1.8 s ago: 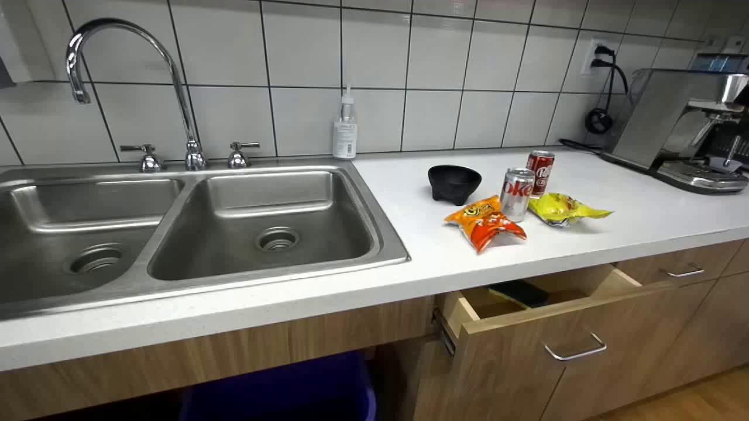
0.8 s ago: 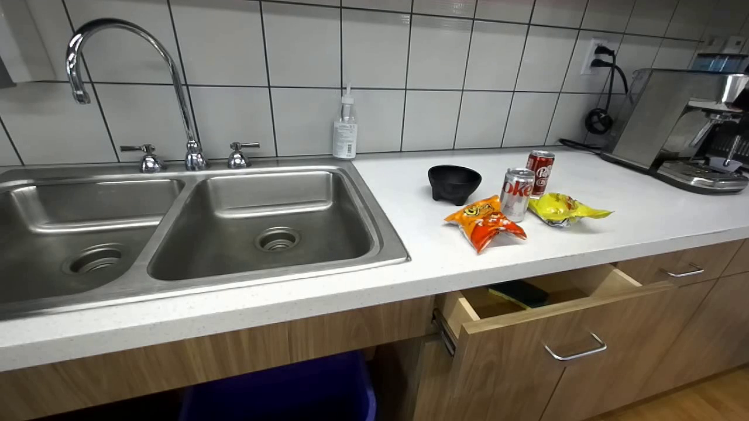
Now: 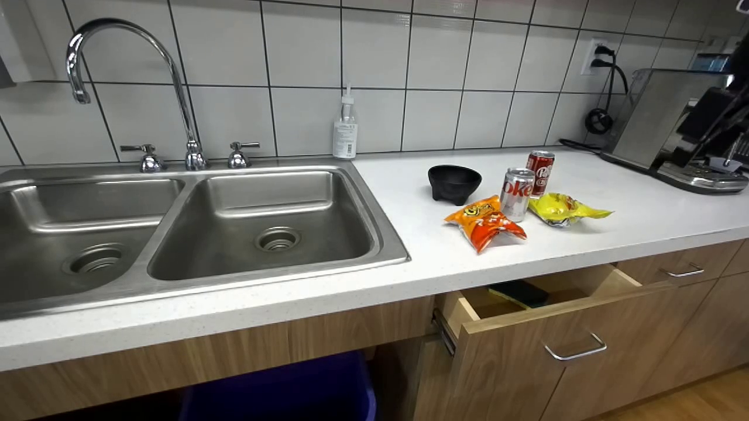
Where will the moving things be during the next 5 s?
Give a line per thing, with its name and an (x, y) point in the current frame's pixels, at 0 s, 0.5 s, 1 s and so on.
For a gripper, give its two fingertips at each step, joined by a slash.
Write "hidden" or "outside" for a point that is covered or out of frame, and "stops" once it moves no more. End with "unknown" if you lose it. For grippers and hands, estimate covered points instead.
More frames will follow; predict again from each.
gripper: (711, 153)/(680, 165) (681, 181)/(651, 193) (663, 213)/(635, 228) (642, 240)/(615, 257) (640, 241)/(613, 258) (633, 247)/(604, 262) (616, 260)/(582, 271) (605, 273)/(571, 284) (601, 286)/(568, 297) stops

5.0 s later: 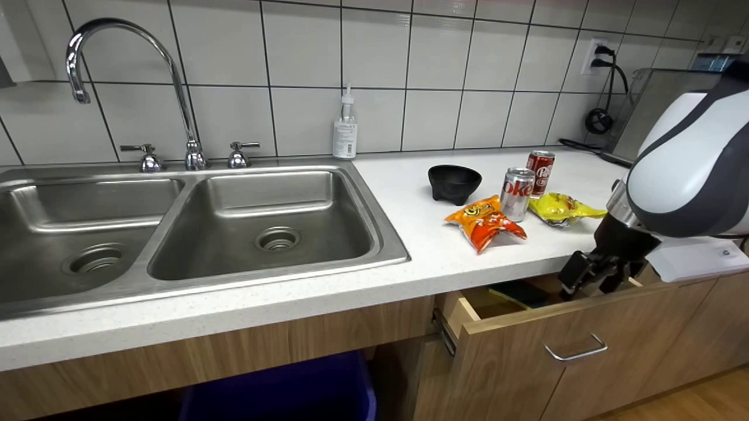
wooden drawer with metal handle: (548, 318) (552, 322) (561, 329) (572, 338) (580, 345) (584, 348) stops
green and yellow sponge: (517, 294) (521, 296) (528, 303) (539, 315) (547, 324) (551, 328) stops
gripper: (602, 292)/(566, 301) (607, 297)/(571, 305) (618, 303)/(582, 312) (633, 315)/(596, 325) (653, 330)/(614, 340) (658, 330)/(618, 340) (651, 293)/(611, 301) (650, 243)/(609, 247) (641, 204)/(600, 207) (626, 188)/(587, 190) (605, 182)/(568, 185)

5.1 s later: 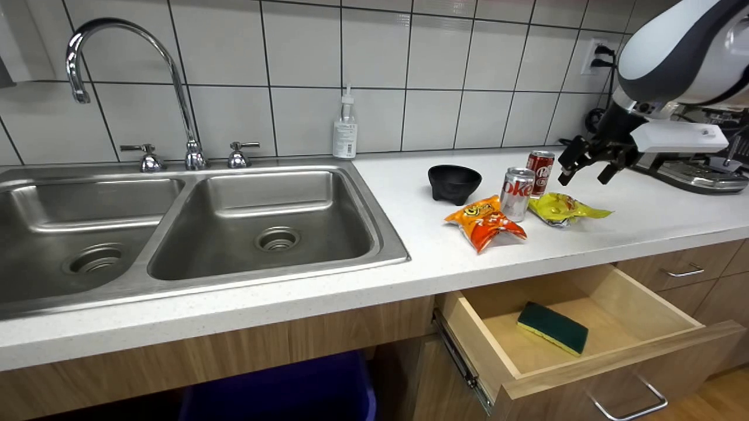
yellow chip bag: (564, 209) (564, 209) (564, 209) (564, 209) (569, 212) (576, 216) (592, 229) (610, 246) (628, 262) (610, 283) (585, 305)
gripper: (600, 181)/(565, 184) (584, 182)/(551, 185) (566, 189)/(535, 191) (561, 198)/(531, 201) (561, 199)/(531, 202) (569, 204)/(540, 208) (584, 210)/(553, 215) (597, 224)/(566, 230) (613, 232)/(581, 238) (626, 234)/(593, 242) (629, 231)/(597, 240)

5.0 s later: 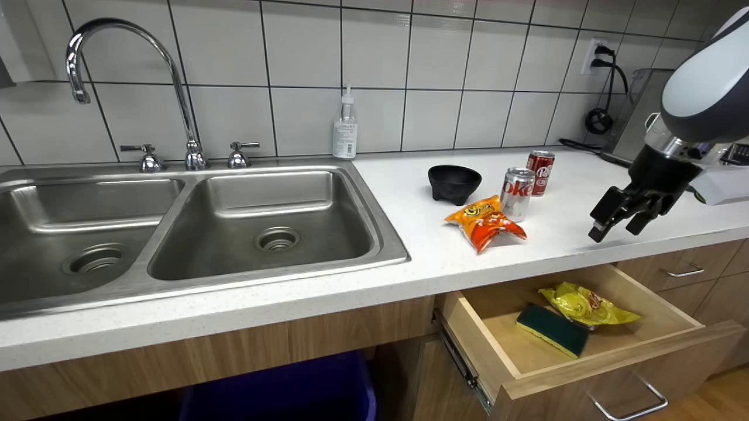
gripper: (629, 231)/(597, 240) (628, 231)/(595, 239) (628, 231)/(595, 240) (628, 231)/(595, 240) (620, 227)/(588, 236) (593, 211)/(564, 222) (577, 203)/(552, 215) (570, 194)/(549, 208) (567, 192)/(547, 207) (550, 188)/(530, 203) (519, 187)/(499, 202)

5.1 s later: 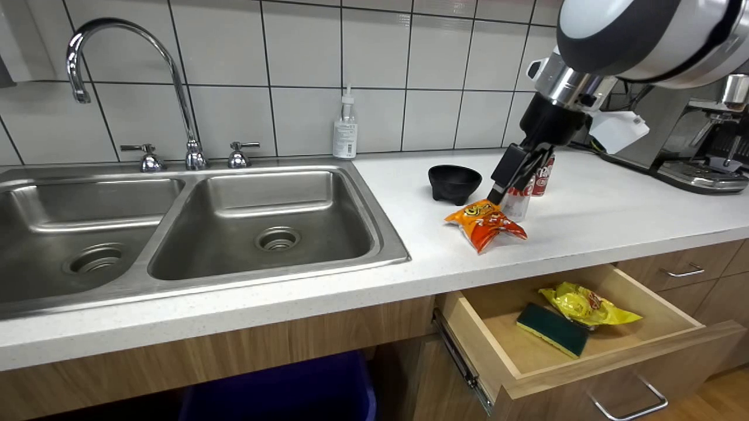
orange Cheetos bag: (486, 222) (486, 222) (486, 222) (486, 221) (488, 224) (491, 226) (495, 229) (501, 232) (504, 233) (510, 234) (523, 239)
gripper: (515, 187)/(494, 201) (490, 189)/(467, 204) (485, 194)/(459, 206) (483, 200)/(457, 212) (483, 202)/(457, 213) (487, 208)/(462, 220) (506, 208)/(481, 221) (525, 221)/(501, 235) (528, 222)/(505, 237) (539, 230)/(517, 246) (554, 234)/(534, 251)

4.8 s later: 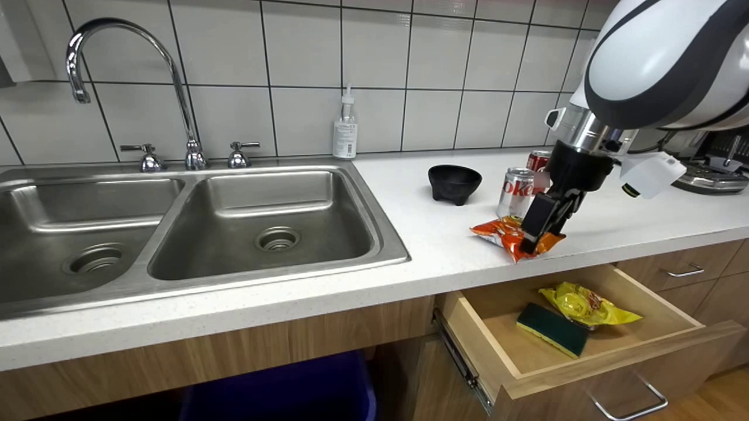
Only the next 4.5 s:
orange Cheetos bag: (517, 237) (531, 245) (544, 301) (552, 339) stops
gripper: (548, 234)/(528, 251) (568, 236)/(549, 253) (598, 265)/(582, 283) (615, 283)/(604, 307) (621, 269)/(608, 292) (622, 267)/(609, 290) (622, 267)/(609, 290) (624, 269)/(609, 291) (657, 281)/(640, 304) (689, 276)/(668, 293)

